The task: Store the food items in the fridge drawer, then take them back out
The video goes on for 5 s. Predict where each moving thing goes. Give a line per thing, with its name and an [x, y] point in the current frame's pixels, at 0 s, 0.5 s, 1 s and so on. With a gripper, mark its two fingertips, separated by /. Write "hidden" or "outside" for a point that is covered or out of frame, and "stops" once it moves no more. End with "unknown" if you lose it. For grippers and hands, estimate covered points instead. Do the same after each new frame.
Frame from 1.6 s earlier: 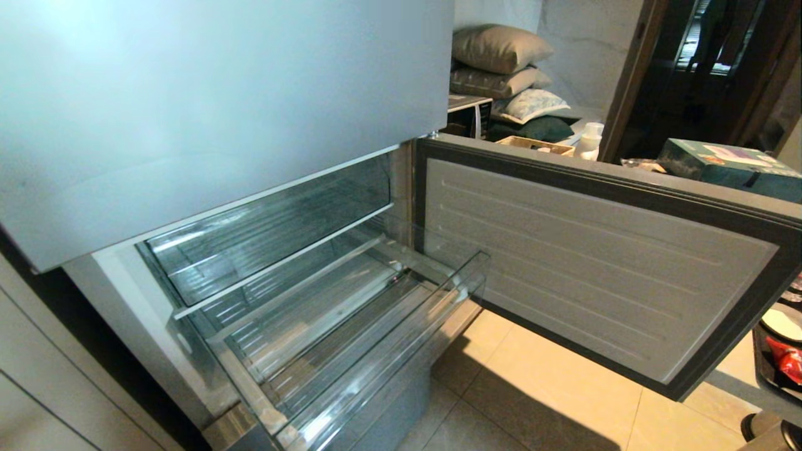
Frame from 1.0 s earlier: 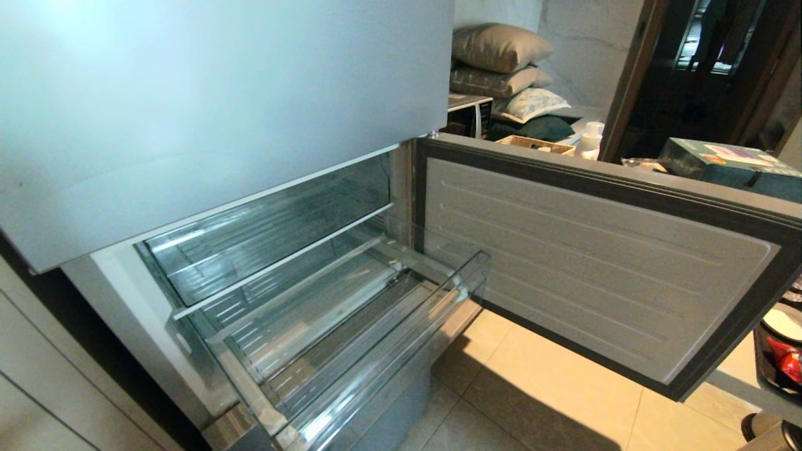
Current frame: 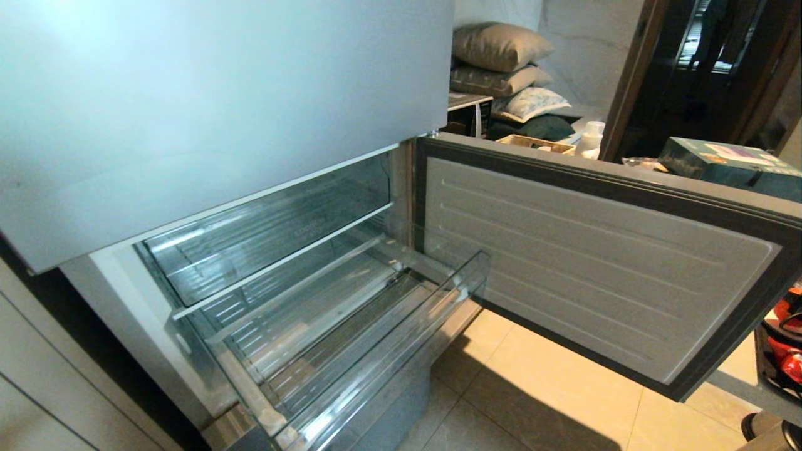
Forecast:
clear plastic fridge drawer: [341, 330] [341, 330] [341, 330] [341, 330] [341, 330] [341, 330] [341, 330] [341, 330] [376, 331] [428, 333] [480, 335]
silver fridge door: [589, 256] [589, 256] [589, 256] [589, 256] [589, 256] [589, 256] [589, 256] [589, 256] [616, 262] [657, 271] [698, 281]
robot's right gripper: [780, 287]/outside [770, 281]/outside [795, 272]/outside outside outside outside outside outside outside stops

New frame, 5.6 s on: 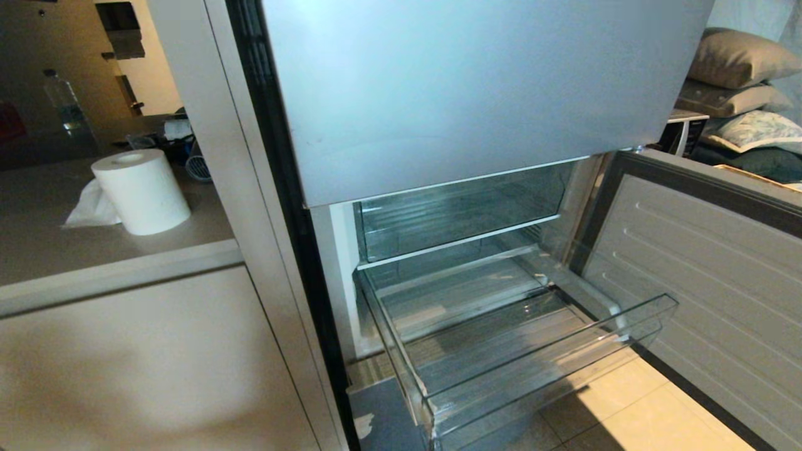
clear plastic fridge drawer: [501, 337] [501, 337] [501, 337] [481, 314] [463, 286] [456, 274] [456, 272] [456, 272] [456, 272] [456, 270] [455, 259]
robot's right gripper: outside [763, 411]/[765, 411] [640, 380]/[641, 380] [568, 335]/[569, 335] [547, 294]/[548, 295] [578, 322]/[579, 322] [676, 348]/[677, 348] outside outside outside outside

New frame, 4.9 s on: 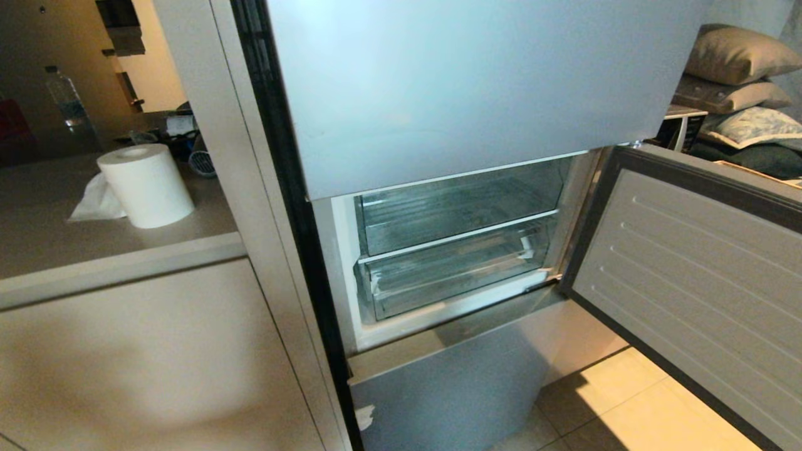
clear plastic fridge drawer: [456, 266] [453, 242] [451, 226] stops
silver fridge door: [710, 281] [697, 265] [688, 254] [687, 253] [687, 253] [687, 253] [687, 253] [687, 253] [686, 256] [684, 266] [681, 276]

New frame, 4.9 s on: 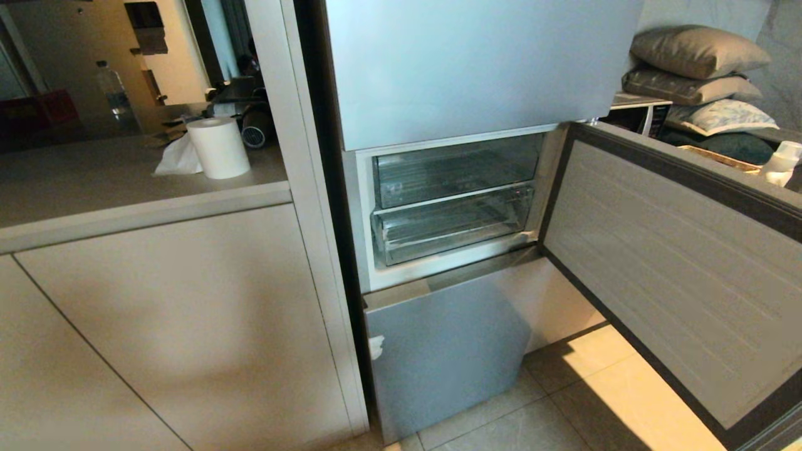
silver fridge door: [683, 273] [674, 281] [664, 286] [586, 256] [508, 226] [466, 210] stops
robot's right gripper: outside outside outside [614, 245]/[615, 246] [469, 201]/[469, 202] [446, 218]/[447, 218] [566, 267]/[567, 267] [780, 393]/[782, 393] outside outside outside

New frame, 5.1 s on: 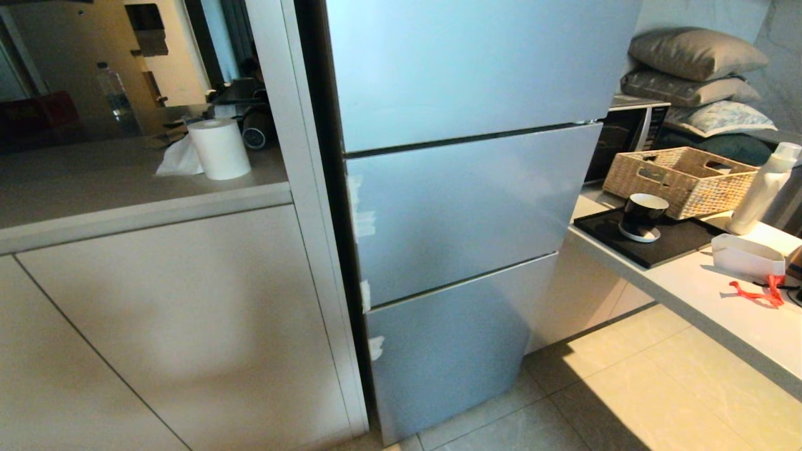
robot's left gripper: outside outside outside [38, 426]/[41, 427] [214, 251]/[216, 250] [289, 184]/[290, 183] [318, 183]/[319, 182] [331, 183]/[332, 182] [341, 178]/[342, 177] [350, 188]/[351, 188] [355, 198]/[356, 198]

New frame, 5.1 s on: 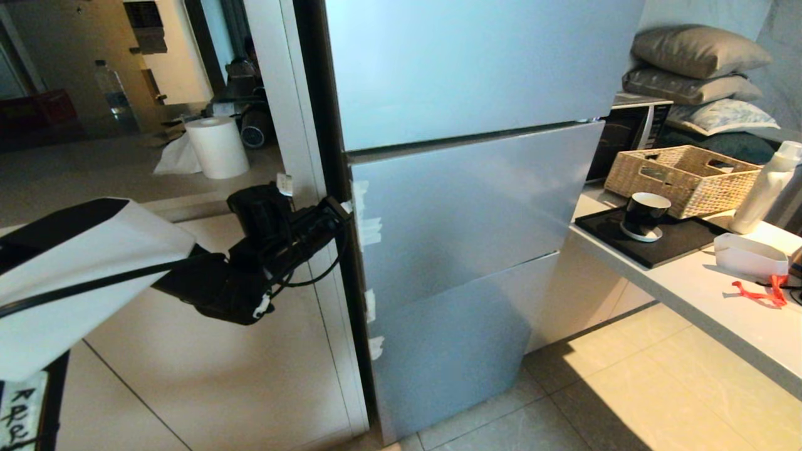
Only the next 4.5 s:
silver fridge door: [469, 215] [473, 223] [536, 253] [600, 282] [642, 269] [684, 255] [686, 263] [684, 270] stops
robot's left gripper: [356, 200]/[357, 199] [364, 214]/[365, 213] [394, 243]/[395, 243] [377, 253]/[378, 253] [177, 171]/[178, 170] outside outside outside stops

